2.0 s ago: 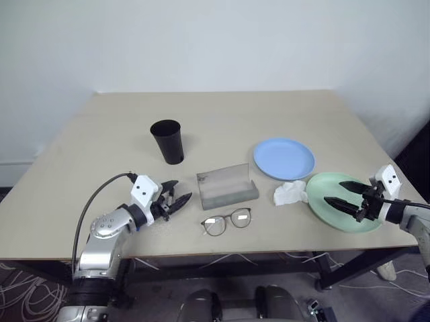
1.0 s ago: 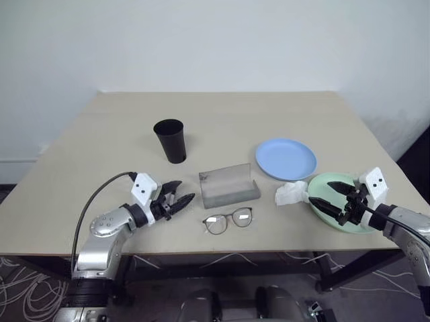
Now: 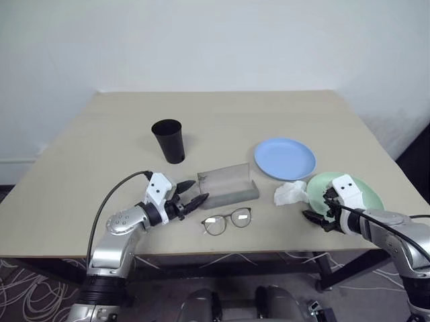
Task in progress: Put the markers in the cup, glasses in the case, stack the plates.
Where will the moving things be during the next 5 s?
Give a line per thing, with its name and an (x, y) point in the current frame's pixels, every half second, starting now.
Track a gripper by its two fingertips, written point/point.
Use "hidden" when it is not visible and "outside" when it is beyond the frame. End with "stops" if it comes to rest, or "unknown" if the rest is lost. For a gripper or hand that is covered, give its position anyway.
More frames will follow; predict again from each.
green plate: (345, 201) (349, 199) (350, 195) (342, 170) (294, 141) (280, 149) (277, 154) (275, 154) stops
crumpled white tissue: (291, 193) (291, 193) (291, 193) (290, 192) (286, 192) (285, 191) (285, 191) (282, 188) (283, 183) (275, 172) (271, 152)
grey glasses case: (227, 187) (227, 187) (226, 186) (225, 186) (222, 186) (220, 185) stops
black cup: (169, 141) (169, 141) (169, 141) (167, 141) (162, 142) (162, 142) (162, 142) (159, 143) stops
left gripper: (196, 181)/(209, 193) (198, 179)/(211, 192) (198, 178)/(211, 191) (198, 176)/(211, 189) (203, 174)/(216, 187) (208, 177)/(220, 191) (210, 178)/(223, 192) stops
right gripper: (324, 195)/(302, 212) (325, 193)/(313, 207) (325, 190)/(320, 199) (315, 175)/(311, 181) (282, 158)/(279, 162) (274, 163)/(271, 169) (280, 158)/(276, 170) (292, 185)/(288, 196) (293, 188)/(292, 191) (288, 172)/(288, 176) (282, 154)/(281, 158)

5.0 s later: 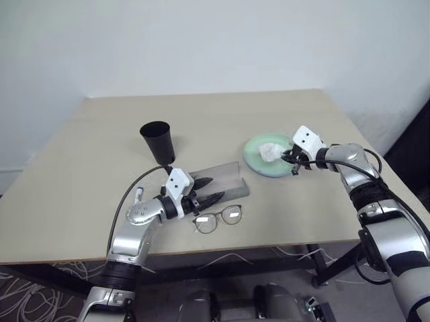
eyeglasses: (219, 219) (219, 219) (218, 219) (218, 219) (218, 219) (220, 220) (223, 209) (221, 185) (213, 178) (220, 184) (222, 187)
left gripper: (214, 178)/(225, 192) (213, 180)/(224, 195) (222, 183)/(226, 201) (219, 200)/(217, 217) (221, 209)/(218, 224) (222, 214)/(220, 220) (224, 205)/(223, 208) (222, 182)/(220, 185) (215, 175)/(214, 178) (222, 183)/(221, 186) (224, 187)/(223, 189)
right gripper: (282, 154)/(281, 158) (284, 144)/(275, 162) (273, 178)/(269, 201) (269, 177)/(263, 199) (269, 181)/(263, 202) (269, 180)/(263, 201) (270, 180)/(263, 202) (269, 183)/(263, 204) (267, 185)/(262, 206) stops

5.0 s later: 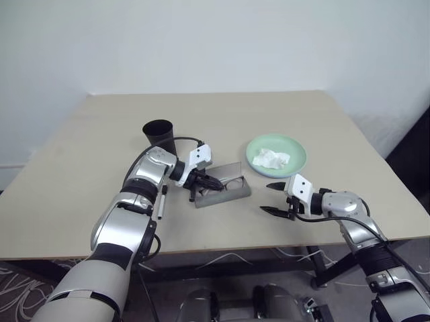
eyeglasses: (222, 187) (222, 187) (222, 187) (224, 187) (223, 187) (219, 184) (221, 186) (224, 194) (224, 197) (222, 199) (220, 202)
grey glasses case: (220, 185) (220, 185) (220, 185) (222, 185) (221, 185) (220, 185) (222, 187) (223, 194) (223, 197) (221, 199) (220, 202)
left gripper: (224, 187)/(223, 189) (228, 164)/(232, 176) (215, 144)/(218, 147) (216, 153)/(218, 155) (216, 154)/(217, 156) (216, 156)/(217, 158) (219, 162)/(220, 165) (226, 176)/(226, 179) (227, 189)/(227, 193) (224, 195)/(224, 199) (222, 188)/(222, 191)
right gripper: (265, 186)/(259, 207) (265, 187)/(259, 208) (265, 187)/(259, 208) (260, 183)/(254, 202) (244, 176)/(241, 184) (236, 176)/(232, 184) (239, 173)/(235, 181) (251, 166)/(246, 174) (253, 163)/(249, 171) (251, 171)/(247, 179) (249, 172)/(246, 180)

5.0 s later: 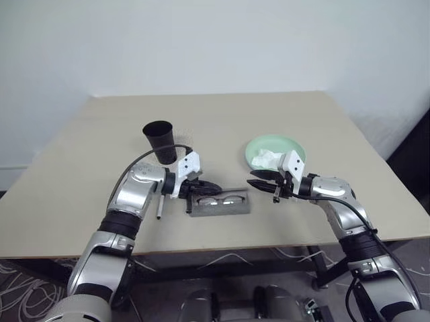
white marker with black cap: (162, 202) (163, 203) (163, 203) (163, 203) (163, 203) (163, 203) (163, 203) (163, 203) (161, 192) (171, 122) (163, 102)
left gripper: (222, 188)/(222, 191) (219, 191)/(223, 206) (220, 192)/(223, 207) (216, 196)/(217, 203) (191, 173)/(197, 177) (163, 173)/(176, 175) (161, 176)/(179, 179) (160, 184)/(172, 185) (161, 174)/(166, 175) (176, 110)/(180, 111) (165, 88)/(169, 89)

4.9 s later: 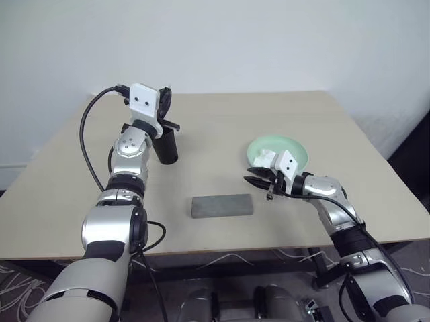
white marker with black cap: (163, 102) (162, 103) hidden hidden (168, 177) (178, 187) stops
black cup: (161, 142) (161, 142) (161, 142) (161, 142) (161, 142) (161, 142) (161, 143) (158, 145) (153, 148) (155, 144) (160, 138)
left gripper: (165, 88)/(169, 89) (164, 89)/(169, 90) (162, 96)/(167, 97) (154, 99)/(173, 105) (156, 99)/(176, 106) (162, 103)/(178, 108) (162, 133)/(177, 138) (159, 143)/(174, 149) (154, 142)/(167, 147) (153, 135)/(163, 139) (161, 133)/(167, 137)
right gripper: (247, 170)/(243, 178) (249, 175)/(246, 183) (252, 177)/(248, 186) (254, 181)/(250, 189) (254, 181)/(250, 189) (253, 181)/(249, 189) (250, 181)/(246, 189) stops

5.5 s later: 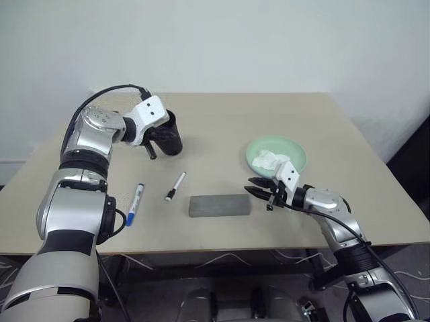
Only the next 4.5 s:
black cup: (166, 132) (158, 148) (155, 153) (157, 153) stops
left gripper: (170, 131)/(172, 136) (166, 147)/(169, 152) (164, 151)/(167, 156) (164, 146)/(168, 158) (166, 138)/(170, 150) (169, 108)/(176, 120) (172, 147)/(183, 153) (167, 176)/(179, 180) (179, 174)/(192, 180) (181, 174)/(186, 176)

